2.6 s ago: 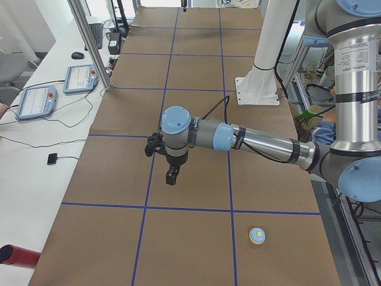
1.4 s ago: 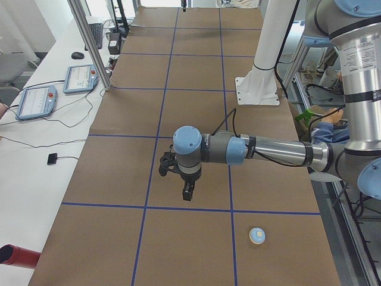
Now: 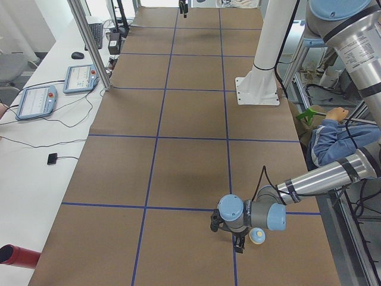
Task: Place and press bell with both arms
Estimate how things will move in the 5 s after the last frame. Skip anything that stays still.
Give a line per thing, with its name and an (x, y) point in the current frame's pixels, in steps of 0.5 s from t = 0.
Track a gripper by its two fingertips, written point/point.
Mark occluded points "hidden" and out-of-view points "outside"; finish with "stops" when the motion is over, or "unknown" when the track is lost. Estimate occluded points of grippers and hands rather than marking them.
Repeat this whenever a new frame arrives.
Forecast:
small blue bell: (257, 236) (257, 236) (257, 236) (257, 236) (257, 236) (257, 235) (237, 202) (218, 168) (204, 132) (191, 93) (188, 82)
robot's left gripper: (242, 247)/(245, 226) (247, 238)/(249, 218) (254, 242)/(255, 222) (256, 244)/(256, 223) (257, 246)/(257, 226) (258, 246)/(258, 228) (257, 231)/(258, 216) (229, 188)/(230, 175) (199, 130)/(200, 120) (190, 92)/(191, 84) (189, 87)/(189, 80)

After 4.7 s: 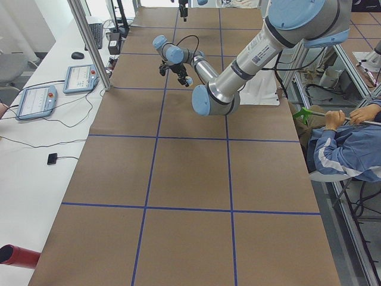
small blue bell: (188, 81) (189, 83) (190, 85) (190, 86) (190, 87) (189, 89) hidden hidden hidden hidden hidden
robot's left gripper: (188, 87)/(189, 80) (189, 87)/(190, 81) (190, 89)/(191, 83) (190, 90)/(191, 84) (191, 91)/(191, 83) (185, 87)/(186, 78) (189, 101)/(189, 90) (190, 124)/(192, 111) (191, 131)/(193, 117) stops
robot's right gripper: (186, 20)/(183, 16) (186, 21)/(183, 16) (186, 21)/(183, 17) (186, 21)/(183, 17) (185, 22)/(183, 17) (180, 25)/(178, 21) (176, 41)/(176, 36) (185, 67)/(186, 63) (190, 79)/(190, 79) (189, 82)/(189, 82) (188, 84)/(188, 84)

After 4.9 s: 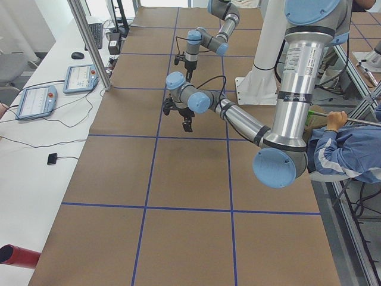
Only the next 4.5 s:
robot's left gripper: (191, 131)/(193, 118) (191, 131)/(193, 117) (191, 131)/(193, 117) (186, 135)/(189, 120) (179, 151)/(185, 136) (176, 175)/(181, 157) (176, 182)/(181, 163) (175, 190)/(179, 170) stops
robot's right gripper: (188, 84)/(188, 84) (188, 84)/(188, 84) (185, 72)/(185, 72) (183, 43)/(183, 43) (185, 19)/(185, 19) (189, 12)/(189, 11) (191, 9)/(190, 5) stops

